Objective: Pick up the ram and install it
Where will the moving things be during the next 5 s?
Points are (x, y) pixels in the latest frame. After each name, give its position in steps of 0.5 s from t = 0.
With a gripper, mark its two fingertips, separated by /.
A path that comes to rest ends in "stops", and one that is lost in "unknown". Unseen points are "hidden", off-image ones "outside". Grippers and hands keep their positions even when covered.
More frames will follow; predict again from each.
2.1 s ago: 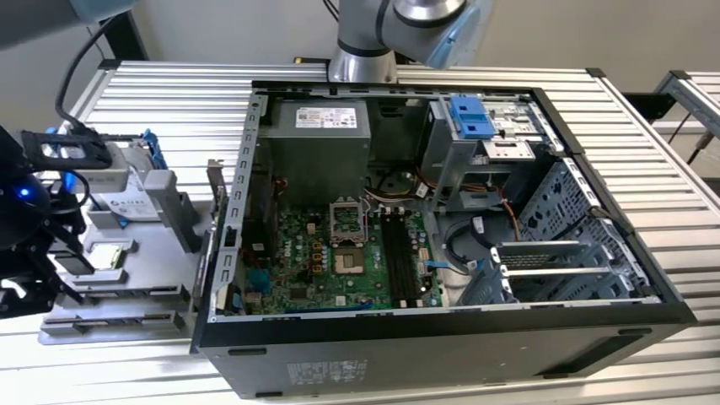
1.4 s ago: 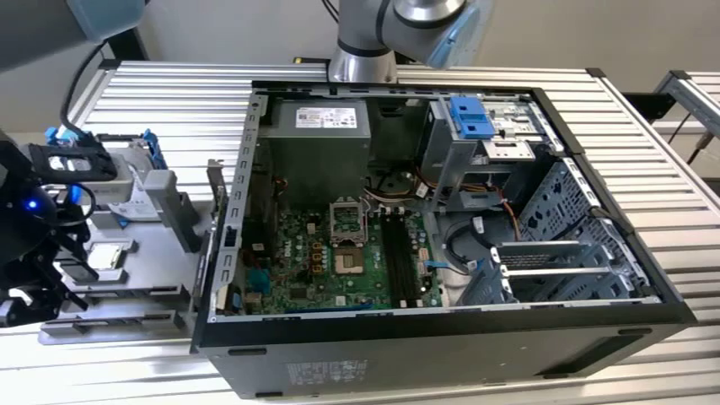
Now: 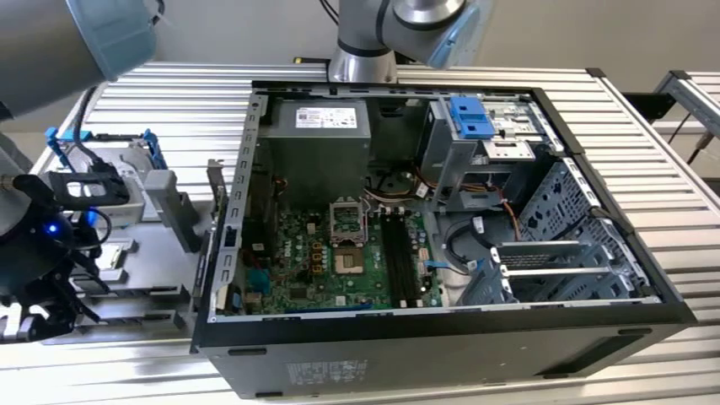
gripper: (96, 266)/(67, 345) (99, 272)/(70, 350) (103, 279)/(75, 356) (106, 282)/(80, 359) (110, 286)/(84, 362) (111, 287)/(85, 363) (111, 287)/(86, 362) (111, 287)/(86, 362) (108, 287)/(83, 363) (103, 287)/(76, 363) (95, 324)/(93, 330)

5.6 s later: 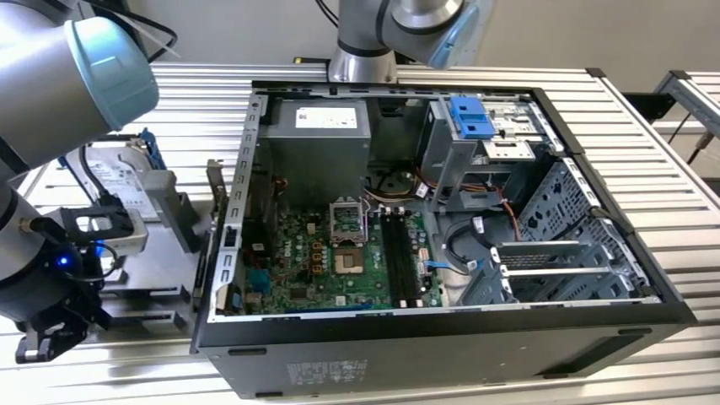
RAM stick: (110, 324) (106, 320) (101, 316) (97, 312) (92, 308) (86, 301) (79, 292) (72, 284) (65, 279) (56, 272) (46, 262)
gripper: (95, 327)/(95, 327) (95, 327)/(95, 327) (90, 323)/(90, 323) (82, 317)/(82, 317) (79, 315)/(79, 315) (69, 307)/(69, 307) (57, 298)/(57, 298) (46, 289)/(46, 289) (40, 284)/(40, 284) (31, 278)/(31, 278) (18, 267)/(18, 267)

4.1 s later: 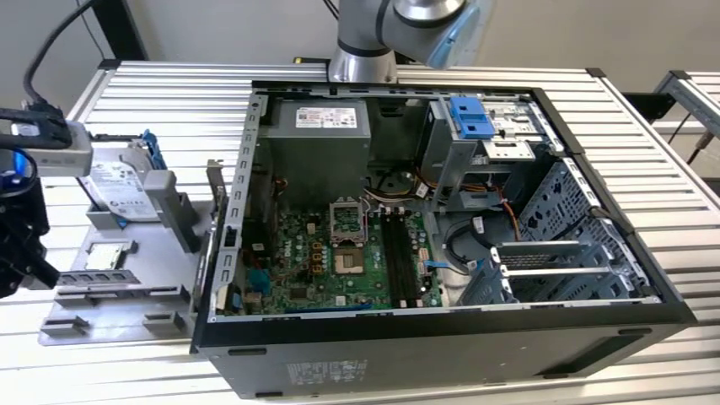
RAM stick: (64, 278) (54, 270) (43, 259) (29, 244) (15, 228) (1, 213) (14, 210) (26, 207) (47, 205) (79, 203) (109, 201)
gripper: (38, 283)/(38, 283) (29, 276)/(29, 276) (14, 265)/(14, 265) outside outside outside outside outside (8, 209)/(8, 209) (43, 206)/(43, 206) (78, 204)/(78, 204)

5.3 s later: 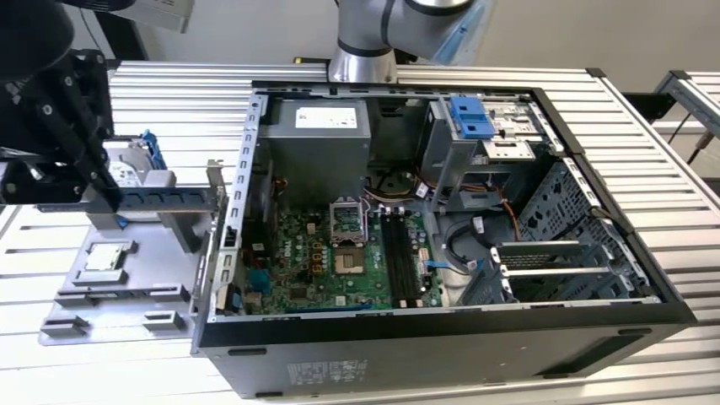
RAM stick: (126, 200) (155, 198) (185, 196) (216, 194) (246, 191) (275, 188) (305, 186) (334, 183) (362, 181) (389, 179) (407, 177)
gripper: (98, 203)/(98, 203) (131, 201)/(131, 201) (164, 199)/(164, 199) (196, 196)/(196, 196) (226, 194)/(226, 194) (257, 192)/(257, 192) (286, 189)/(286, 189) (315, 187)/(315, 187) (343, 185)/(343, 185) (370, 183)/(370, 183) (396, 182)/(396, 182)

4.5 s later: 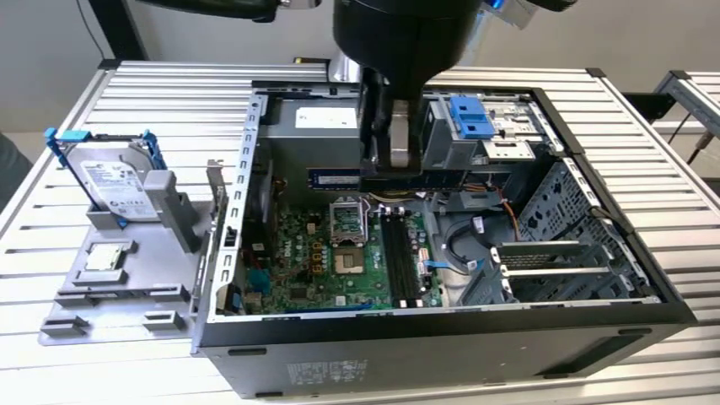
RAM stick: (389, 179) (407, 177) (425, 175) (443, 173) (447, 163) (441, 148) (436, 133) (431, 118) stops
gripper: (370, 183)/(370, 183) (396, 182)/(396, 182) (422, 182)/(422, 182) (432, 181)/(432, 181) (428, 169)/(428, 169) (423, 152)/(423, 152) (418, 137)/(418, 137) (414, 123)/(414, 123) (412, 116)/(412, 116) stops

